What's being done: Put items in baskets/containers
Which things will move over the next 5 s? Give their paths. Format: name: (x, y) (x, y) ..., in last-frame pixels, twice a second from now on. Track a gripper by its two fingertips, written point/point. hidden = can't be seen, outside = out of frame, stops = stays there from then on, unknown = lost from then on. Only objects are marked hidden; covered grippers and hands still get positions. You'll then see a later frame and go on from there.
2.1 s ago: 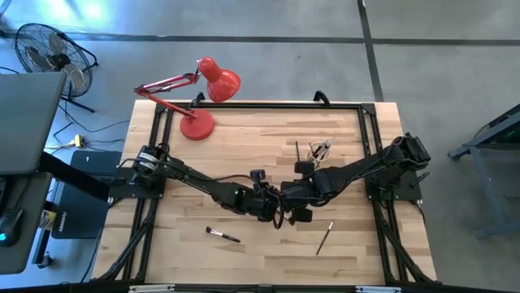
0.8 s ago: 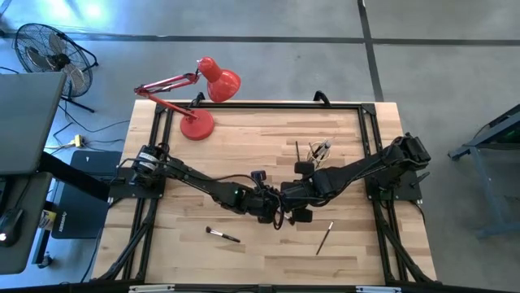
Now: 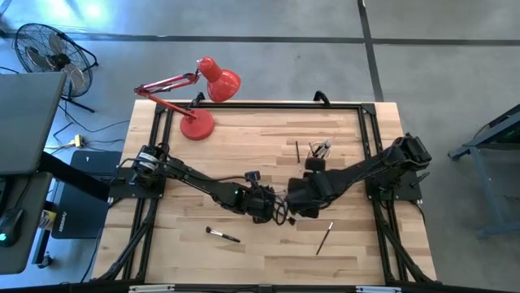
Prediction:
slim black makeup brush: (274, 195) hidden (282, 203) (281, 187) (282, 188) (283, 188) (285, 188) (285, 187) (293, 179) (304, 168) (310, 161)
robot's left gripper: (268, 191)/(268, 191) (268, 194)/(268, 195) (279, 201)/(279, 202) (287, 192)/(287, 192) (288, 193)/(288, 194) (289, 192)/(289, 193) (292, 192)/(292, 193) (292, 191)/(292, 192) (291, 189)/(291, 194) (286, 186)/(287, 191) (285, 186)/(286, 191)
robot's right gripper: (306, 187)/(307, 182) (312, 194)/(314, 189) (307, 196)/(308, 191) (303, 192)/(304, 187) (296, 186)/(297, 179) (292, 185)/(293, 177) (292, 182)/(293, 175) (293, 179)/(293, 178) (293, 179)/(293, 178) (303, 172)/(303, 172) (326, 139)/(326, 139)

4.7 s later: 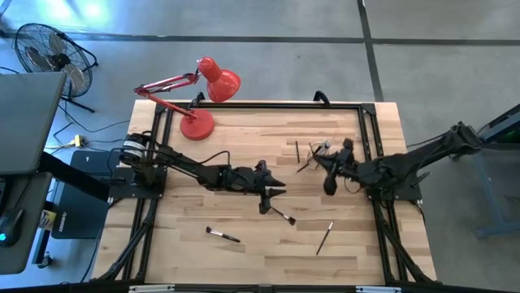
slim black makeup brush: (308, 164) (311, 160) (314, 156) (317, 152) stops
thick black and silver makeup brush: (223, 234) (223, 234) (223, 234) (223, 234) (223, 234) (223, 234) (223, 234) (229, 234) (252, 209) (268, 191) (275, 182)
robot's left gripper: (286, 186)/(287, 191) (285, 186)/(286, 191) (285, 187)/(286, 192) (282, 188)/(283, 194) (269, 196)/(271, 201) (230, 214)/(231, 220) (209, 229)/(210, 234) (211, 232)/(211, 233) (238, 209)/(238, 209) (263, 197)/(263, 197) (265, 192)/(265, 192)
robot's right gripper: (313, 157)/(313, 157) (327, 139)/(327, 139) (318, 148)/(321, 145) (317, 150)/(322, 144) (317, 150)/(322, 145) (317, 153)/(321, 147) (316, 153)/(321, 147) (315, 153)/(320, 148) (310, 170)/(313, 163) (307, 191)/(307, 191) (286, 189)/(286, 187)

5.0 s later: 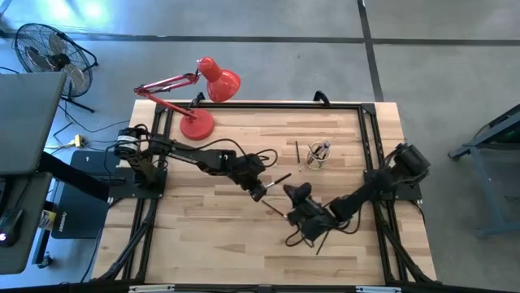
thick black and silver makeup brush: (275, 181) (275, 181) (276, 182) (277, 182) (281, 182) (295, 181) (316, 170) (318, 163) (317, 156) (316, 149) (316, 149)
robot's left gripper: (265, 191)/(265, 191) (265, 190)/(265, 190) (265, 192)/(265, 192) (267, 191)/(267, 192) (267, 187)/(269, 190) (264, 175)/(267, 181) (260, 176)/(264, 183) (266, 175)/(270, 182) stops
robot's right gripper: (285, 189)/(285, 187) (280, 183)/(279, 180) (282, 177)/(281, 176) (283, 177)/(283, 176) (284, 179)/(284, 178) (302, 180)/(302, 178) (314, 175)/(316, 174) (315, 153)/(316, 152) (315, 147)/(316, 146) stops

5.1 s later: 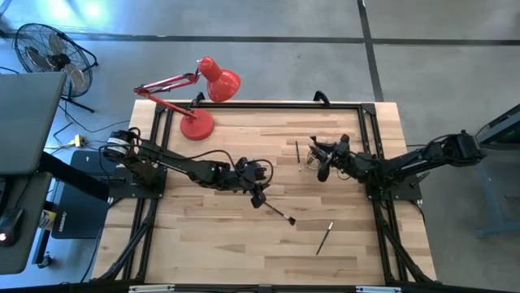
robot's left gripper: (266, 178)/(270, 185) (266, 178)/(269, 185) (267, 181)/(269, 189) (268, 190)/(269, 198) (260, 204)/(260, 212) stops
robot's right gripper: (310, 148)/(313, 144) (301, 171)/(302, 169) (304, 183)/(304, 183) (302, 189)/(302, 189) (296, 214)/(296, 214) (296, 224)/(296, 223) (292, 225)/(294, 220) (295, 219)/(295, 218) (293, 217)/(293, 217) (296, 221)/(296, 219) (296, 219)/(298, 209)

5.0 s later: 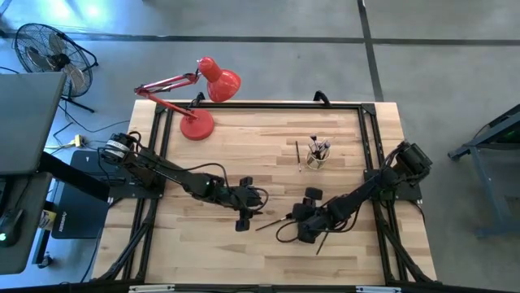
long angled makeup brush: (275, 222) (274, 223) (275, 216) (273, 210) (272, 205) (271, 200) (270, 200) (263, 200) (267, 197) (269, 195) (277, 189)
robot's left gripper: (264, 205)/(263, 213) (264, 205)/(263, 213) (264, 205)/(263, 213) (264, 201)/(264, 209) (260, 198)/(260, 206) (260, 197)/(260, 201) (259, 200)/(259, 201) (261, 205)/(261, 205) (270, 198)/(270, 198) (270, 200)/(270, 200) (270, 195)/(271, 199)
robot's right gripper: (296, 219)/(298, 209) (289, 221)/(289, 212) (290, 216)/(290, 215) (289, 212)/(289, 211) (284, 206)/(284, 205) (283, 201)/(283, 200) (284, 206)/(284, 198) (298, 211)/(300, 200) (280, 196)/(282, 186) (275, 190)/(276, 185) (274, 188)/(275, 187)

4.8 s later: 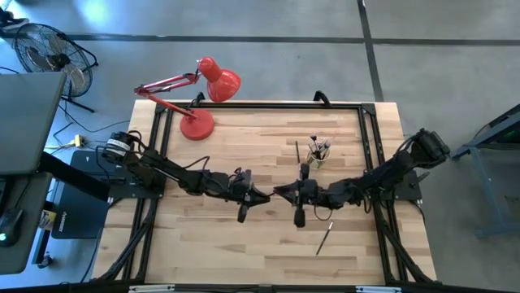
long angled makeup brush: (270, 195) (287, 181) (304, 166) (317, 154) stops
robot's left gripper: (270, 200)/(270, 202) (270, 189)/(271, 196) (268, 185)/(270, 193) (268, 183)/(270, 192) (268, 183)/(270, 192) (267, 184)/(269, 192) (267, 185)/(269, 194) stops
robot's right gripper: (275, 189)/(275, 188) (277, 184)/(277, 183) (313, 140)/(313, 139) (322, 138)/(322, 137) (314, 150)/(316, 149) (315, 147)/(321, 141) (313, 161)/(314, 158) (307, 203)/(307, 203) (335, 223)/(335, 223) (340, 228)/(340, 228) (333, 222)/(337, 221)

